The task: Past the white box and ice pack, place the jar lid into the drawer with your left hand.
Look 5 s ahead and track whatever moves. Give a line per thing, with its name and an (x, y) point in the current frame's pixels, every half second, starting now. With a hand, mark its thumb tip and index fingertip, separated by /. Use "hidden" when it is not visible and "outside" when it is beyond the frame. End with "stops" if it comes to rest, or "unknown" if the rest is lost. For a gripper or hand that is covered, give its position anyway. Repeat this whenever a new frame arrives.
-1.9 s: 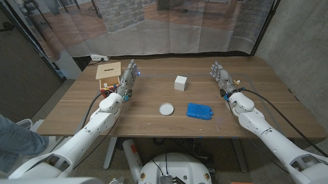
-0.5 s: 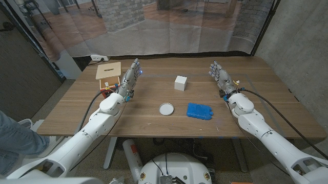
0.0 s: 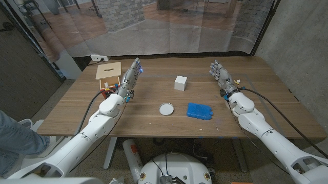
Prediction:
left robot hand: (138, 58)/(139, 61) (137, 59)/(138, 62) (136, 60)/(137, 62) (137, 61)/(137, 63) (137, 62)/(137, 63) (139, 63)/(138, 64) (140, 64)/(139, 65) (142, 66)/(140, 67) (143, 70)/(142, 68) (144, 74)/(143, 69) (146, 78)/(145, 71)

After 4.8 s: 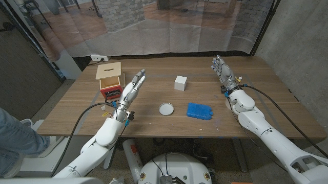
left robot hand: (145, 77)/(144, 70) (148, 80)/(146, 72) (152, 83)/(149, 74) (155, 86)/(151, 75) (159, 88)/(152, 75) (162, 90)/(155, 76) (166, 91)/(158, 77) (168, 93)/(160, 78) (169, 95)/(161, 80) (169, 98)/(162, 81) (169, 101)/(162, 82)

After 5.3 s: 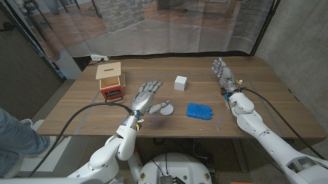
left robot hand: (170, 102)/(163, 83) (170, 103)/(163, 84) (170, 105)/(165, 85) (170, 106)/(166, 86) (170, 107)/(166, 88) (170, 109)/(166, 91) (171, 111)/(167, 93) (171, 113)/(168, 95) (171, 114)/(168, 96) (172, 114)/(170, 97) (173, 115)/(171, 98)

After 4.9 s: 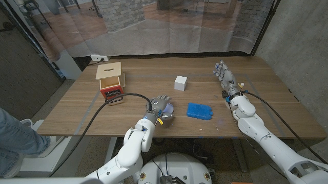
white round jar lid: (167, 109) (167, 109) (167, 109) (167, 109) (167, 108) (167, 108) (167, 107) (167, 106) (167, 105) (166, 103) (166, 102)
left robot hand: (173, 115)/(171, 98) (174, 116)/(172, 98) (175, 115)/(173, 99) (174, 114)/(173, 100) (173, 113)/(174, 101) (173, 112)/(175, 100) (174, 110)/(175, 100) (174, 109)/(175, 99) (173, 108)/(175, 98) (173, 107)/(174, 96) (172, 106)/(174, 95)

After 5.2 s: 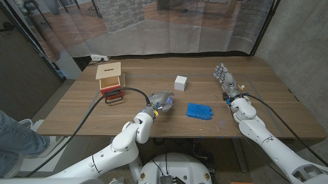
white round jar lid: (166, 102) (165, 100) (164, 98) (162, 95) (161, 93) (159, 91) (157, 90) (154, 88) (150, 87) (146, 86) (143, 84)
left robot hand: (172, 105)/(174, 95) (171, 103)/(173, 93) (170, 101)/(172, 91) (169, 99)/(170, 89) (167, 97)/(168, 86) (165, 95)/(166, 84) (163, 93)/(164, 82) (160, 92)/(161, 81) (157, 91)/(157, 80) (154, 89)/(153, 78) (150, 87)/(149, 76)

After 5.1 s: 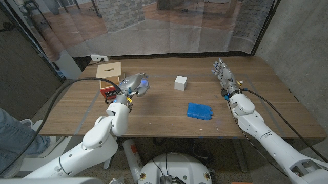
white round jar lid: (142, 84) (139, 82) (136, 80) (133, 78) (128, 76) (124, 76) (120, 76) (117, 77) (113, 77) (109, 76) (108, 75)
left robot hand: (149, 87)/(148, 76) (146, 85)/(145, 74) (143, 83)/(142, 73) (140, 81)/(138, 70) (135, 79)/(134, 68) (130, 78)/(129, 68) (127, 79)/(125, 68) (123, 80)/(122, 69) (119, 80)/(118, 69) (116, 79)/(114, 69) (114, 78)/(113, 68)
right robot hand: (220, 59)/(215, 62) (219, 59)/(215, 62) (219, 59)/(214, 62) (218, 58)/(213, 62) (217, 58)/(212, 61) (216, 57)/(212, 61) (215, 57)/(211, 61) (214, 58)/(210, 61) (213, 58)/(209, 61) (211, 57)/(208, 61) (210, 57)/(207, 61)

